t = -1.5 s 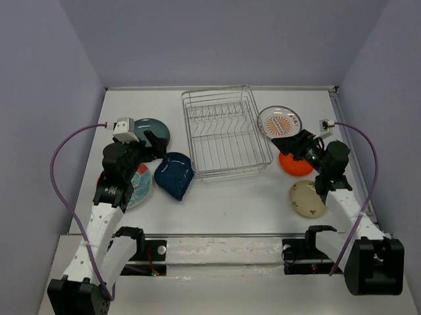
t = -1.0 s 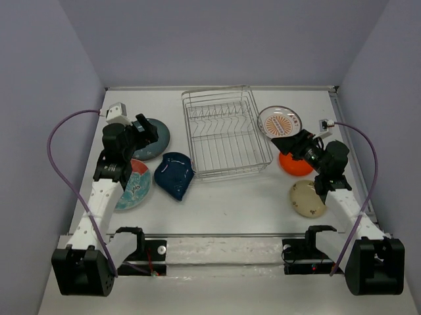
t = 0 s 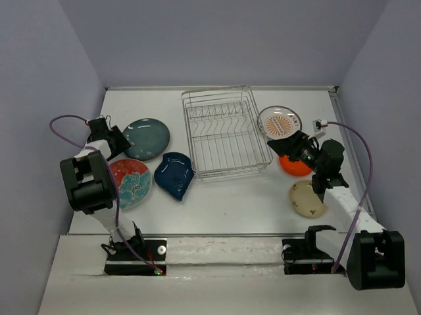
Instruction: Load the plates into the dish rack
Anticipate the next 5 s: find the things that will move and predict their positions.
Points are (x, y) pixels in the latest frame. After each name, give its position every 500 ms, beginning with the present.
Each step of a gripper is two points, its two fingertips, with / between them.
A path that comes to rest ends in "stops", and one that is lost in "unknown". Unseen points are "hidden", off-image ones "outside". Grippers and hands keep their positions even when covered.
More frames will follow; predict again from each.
dark teal round plate: (147, 139) (148, 137) (149, 135) (150, 132) (145, 122) (146, 114) (169, 125) (188, 134) (216, 123) (239, 109) (255, 100)
robot's left gripper: (117, 153)/(128, 145) (124, 144)/(130, 140) (128, 139)/(130, 137) (129, 138)/(129, 138) (119, 125)/(119, 125) (122, 123)/(122, 123) (140, 131)/(140, 131) (150, 140)/(151, 139) (164, 151)/(173, 152) (171, 155)/(187, 163) (165, 156)/(183, 162)
robot's right gripper: (267, 142)/(275, 144) (264, 142)/(273, 144) (260, 143)/(269, 144) (242, 149)/(250, 146) (211, 141)/(220, 135) (197, 125)/(209, 120) (192, 130)/(204, 127) (195, 128)/(195, 128) (262, 102)/(263, 102) (277, 85)/(278, 85) (267, 92)/(268, 92)

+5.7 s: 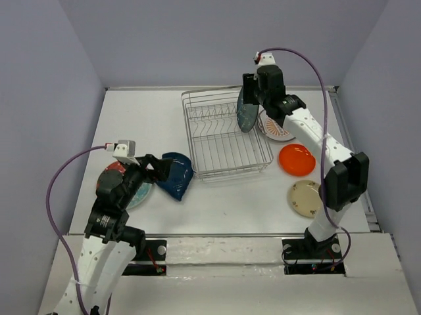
red and teal floral plate: (124, 184) (124, 184) (124, 184) (124, 184) (121, 184) (121, 185) (133, 179) (155, 143) (197, 107) (238, 95) (245, 97)
robot's left gripper: (150, 156)/(171, 157) (117, 153)/(141, 148) (109, 155)/(133, 149) (114, 155)/(137, 151) (115, 155)/(138, 151) (115, 155)/(138, 151) (114, 155)/(137, 150) (113, 155)/(136, 150) (115, 154)/(139, 151) stops
robot's right gripper: (242, 93)/(257, 91) (171, 164)/(171, 164) (147, 193)/(157, 192) (143, 192)/(153, 192) (140, 188)/(147, 188) (145, 183)/(146, 183) (150, 171)/(151, 171) (170, 137)/(171, 137) (221, 89)/(222, 89) (256, 73)/(257, 73) (249, 79)/(250, 79)

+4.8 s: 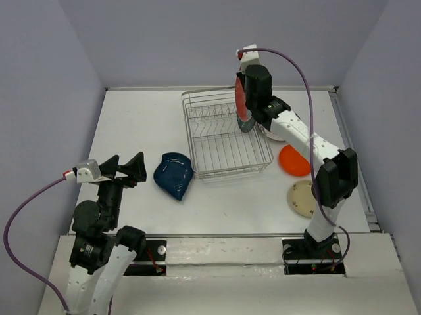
red and teal floral plate: (245, 96) (245, 97) (245, 98) (244, 102) (241, 107) stops
navy leaf-shaped plate: (174, 175) (174, 175) (174, 175) (174, 175) (174, 175) (174, 175) (174, 175) (171, 175) (158, 162) (167, 146) (182, 151)
robot's left gripper: (117, 154)/(140, 151) (117, 154)/(141, 151) (117, 154)/(141, 151) (120, 153)/(143, 150) (146, 162)/(166, 157) (150, 185)/(165, 175) (155, 185)/(164, 178) (156, 173)/(156, 173) (138, 166)/(138, 165) (143, 147)/(143, 147) (158, 148)/(162, 146)
robot's right gripper: (255, 74)/(256, 73) (247, 80)/(247, 80) (256, 65)/(257, 65) (251, 81)/(252, 81) (243, 87)/(261, 84) (244, 78)/(268, 76) (227, 110)/(246, 106) (228, 108)/(247, 101) (210, 127)/(225, 119) (186, 145)/(200, 136) (187, 143)/(189, 142)

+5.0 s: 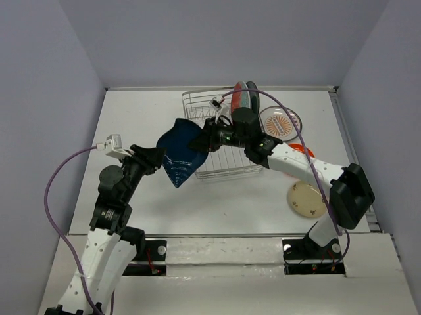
navy leaf-shaped plate: (183, 151) (205, 120) (232, 107) (235, 107) (235, 109) (236, 112) (233, 114) stops
white plate with orange sunburst: (280, 123) (280, 123) (280, 123) (280, 123) (280, 123) (280, 123) (280, 123) (280, 123) (280, 123) (283, 122) (288, 116)
robot's left gripper: (157, 148)/(165, 145) (147, 143)/(168, 143) (147, 153)/(168, 154) stops
robot's right gripper: (188, 143)/(190, 142) (213, 111)/(216, 110) (239, 93)/(242, 91) (243, 97)/(246, 95) (241, 97)/(244, 96) (244, 101)/(248, 101) (231, 103)/(245, 101) (243, 95)/(260, 94) (308, 121)/(315, 127) (295, 128)/(300, 134) (310, 122)/(310, 122)

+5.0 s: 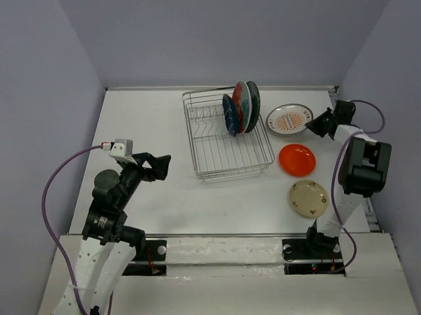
white plate with orange sunburst: (290, 119) (256, 78) hidden (222, 110) stops
small orange plate: (297, 160) (297, 160) (297, 160) (297, 160) (297, 160) (297, 160) (297, 160) (293, 157) (311, 134) (241, 77) (215, 82)
robot's left gripper: (148, 153)/(169, 155) (147, 153)/(168, 156) (146, 153)/(167, 155) (147, 153)/(168, 156) (147, 153)/(168, 156) (147, 154)/(168, 157) (148, 155)/(169, 160) (149, 155)/(170, 161) (150, 155)/(171, 160) (149, 154)/(170, 158) (136, 157)/(157, 154)
robot's right gripper: (306, 124)/(306, 124) (291, 69)/(291, 69) (236, 82)/(236, 82) (235, 94)/(235, 94) (219, 106)/(234, 104) (304, 130)/(315, 135) (315, 161)/(322, 169) (307, 161)/(308, 163) (324, 143)/(324, 143) (265, 78)/(265, 78) (215, 90)/(215, 90)

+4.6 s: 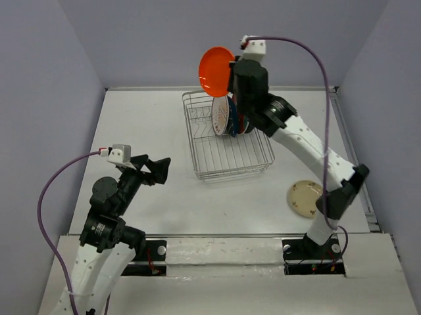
small orange plate: (217, 72) (215, 85) (212, 99) (211, 105) (211, 111) (211, 114) (212, 117) stops
small beige patterned plate: (309, 199) (309, 199) (309, 199) (309, 199) (309, 199) (309, 199) (309, 199) (307, 196) (300, 185) (296, 176) (296, 175)
robot's left gripper: (148, 154)/(169, 157) (134, 158)/(156, 154) stops
robot's right gripper: (238, 69)/(238, 69) (217, 90)/(217, 90) (219, 95)/(219, 95) (222, 97)/(222, 97) (213, 112)/(223, 107) (272, 118)/(272, 118) (298, 179)/(298, 179) (298, 185)/(298, 185) (294, 171)/(294, 171) (304, 146)/(307, 149) (315, 175)/(322, 187)

